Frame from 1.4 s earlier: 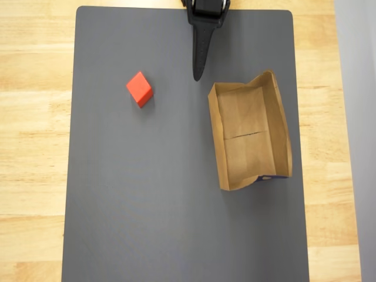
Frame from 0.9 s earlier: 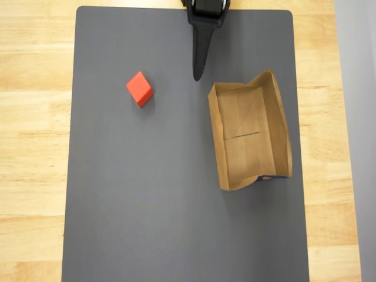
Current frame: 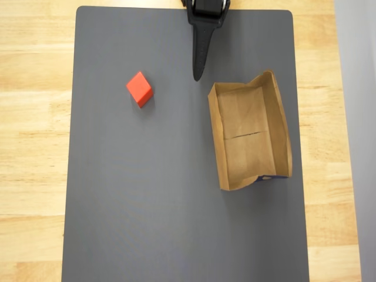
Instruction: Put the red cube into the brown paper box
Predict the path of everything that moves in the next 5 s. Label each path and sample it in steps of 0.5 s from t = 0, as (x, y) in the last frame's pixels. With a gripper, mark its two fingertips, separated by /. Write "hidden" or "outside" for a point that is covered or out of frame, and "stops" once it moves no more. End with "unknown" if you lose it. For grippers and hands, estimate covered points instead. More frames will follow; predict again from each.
black robot gripper: (197, 80)/(196, 76) (197, 80)/(196, 76) (197, 80)/(196, 76) (197, 80)/(196, 76) (197, 80)/(196, 76) (196, 89)/(195, 79) (193, 92)/(194, 70) (169, 92)/(184, 57) (140, 99)/(169, 60) (131, 102)/(158, 68) (126, 103)/(148, 77)

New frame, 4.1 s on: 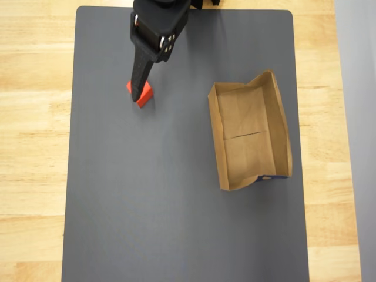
red cube: (140, 89) (140, 89) (140, 89) (158, 98) (188, 111) (217, 125) (237, 138) (255, 150) (269, 160) stops
black robot gripper: (135, 101)/(166, 61) (130, 102)/(156, 70) (125, 103)/(146, 78) (145, 112)/(158, 91) (182, 125)/(185, 106) (218, 139)/(211, 121) (229, 135)/(220, 120) (234, 127)/(223, 114) (232, 113)/(222, 104) (206, 80)/(204, 76) (199, 77)/(198, 74)

